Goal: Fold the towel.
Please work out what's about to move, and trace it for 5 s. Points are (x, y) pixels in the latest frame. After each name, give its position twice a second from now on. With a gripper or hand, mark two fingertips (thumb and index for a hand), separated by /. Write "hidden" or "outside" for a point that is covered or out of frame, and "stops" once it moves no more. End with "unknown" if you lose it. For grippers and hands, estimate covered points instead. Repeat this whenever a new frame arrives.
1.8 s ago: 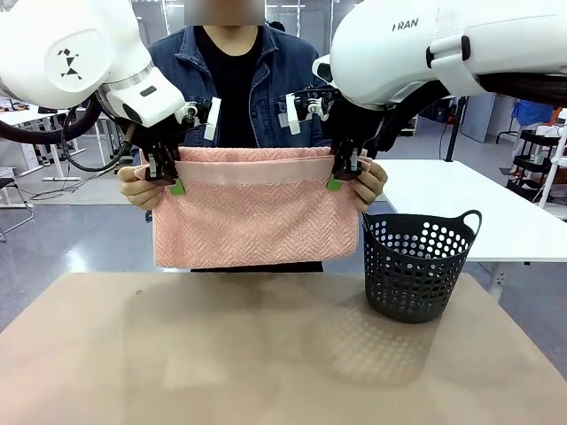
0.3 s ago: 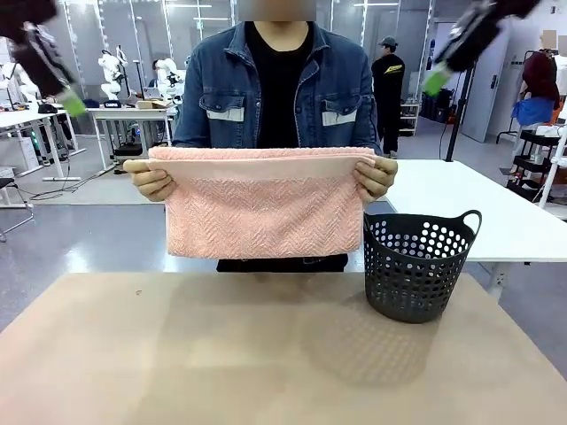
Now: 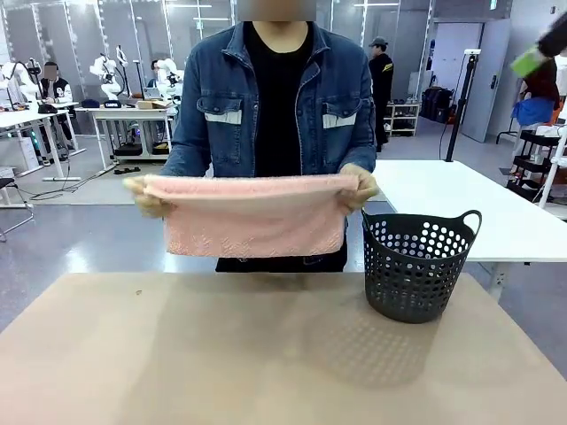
pink towel: (254, 215) (251, 282) (249, 312) (247, 312) (255, 312) (271, 311) (273, 317) (265, 353) (264, 361) stops
hand on the left: (150, 181)/(149, 189) (171, 279)/(156, 289) (185, 306)/(160, 320) (202, 275)/(181, 285) (219, 260)/(204, 269) (238, 254)/(230, 263) (214, 246)/(208, 252) (200, 261)/(196, 266) (180, 270)/(174, 277) (213, 273)/(209, 282) (212, 274)/(205, 284)
hand on the right: (351, 178)/(346, 192) (332, 271)/(339, 285) (321, 302)/(339, 314) (306, 299)/(324, 307) (302, 292)/(319, 301) (305, 283)/(319, 297) (295, 288)/(316, 304) (287, 320)/(313, 334) (323, 288)/(330, 296) (334, 255)/(340, 262) (364, 216)/(392, 209)
robot's right gripper: (534, 56)/(515, 72) outside stops

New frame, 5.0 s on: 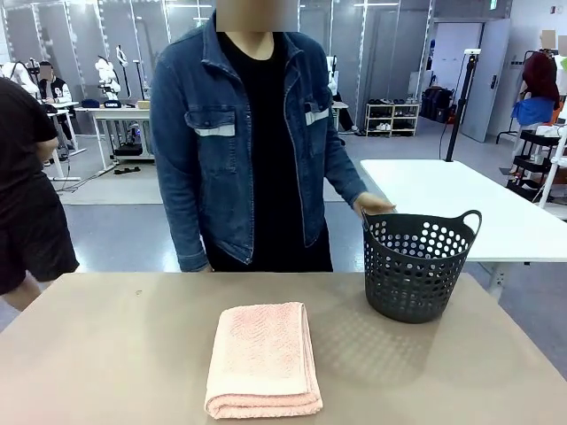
black perforated basket: (415, 266) (397, 233) (409, 206) (430, 180) (445, 171) stops
hand on the left: (212, 274)/(205, 284) (285, 269)/(278, 275) (329, 265)/(323, 272) (366, 260)/(361, 270) (371, 250)/(367, 256) (363, 240)/(359, 243) (370, 241)/(366, 244) (372, 248)/(367, 256) (368, 251)/(363, 258) (362, 245)/(357, 251) (362, 239)/(358, 244)
hand on the right: (364, 216)/(392, 209) (374, 196)/(391, 199) (388, 180)/(399, 182) (402, 165)/(409, 162) (415, 159)/(421, 151) (384, 182)/(386, 183) outside outside outside outside outside
robot's left gripper: outside outside outside outside (105, 272)/(76, 274) (171, 300)/(144, 311) (202, 327)/(175, 341) (200, 327)/(173, 340) (209, 329)/(182, 340) (224, 344)/(198, 359) (241, 346)/(223, 361)

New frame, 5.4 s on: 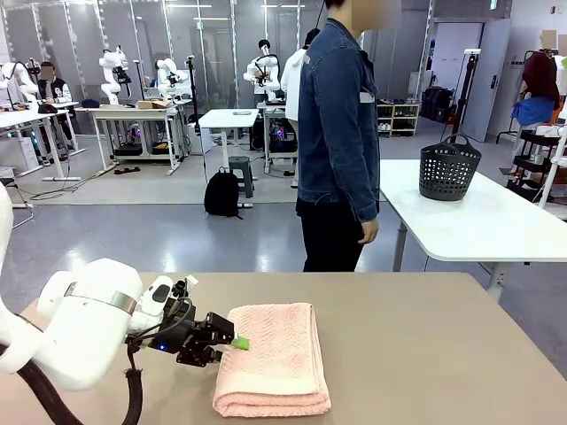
pink towel: (273, 360) (276, 360) (277, 360) (277, 360) (224, 358) (144, 354) (84, 353) (72, 353) stops
robot's left gripper: (248, 346)/(232, 360) (248, 351)/(243, 356) (248, 352)/(245, 354) (248, 352)/(245, 354) (208, 351)/(205, 353) (114, 343)/(111, 346) (51, 344)/(48, 347) (44, 334)/(25, 350) (31, 322)/(11, 334) (23, 308)/(2, 306) (33, 301)/(12, 295)

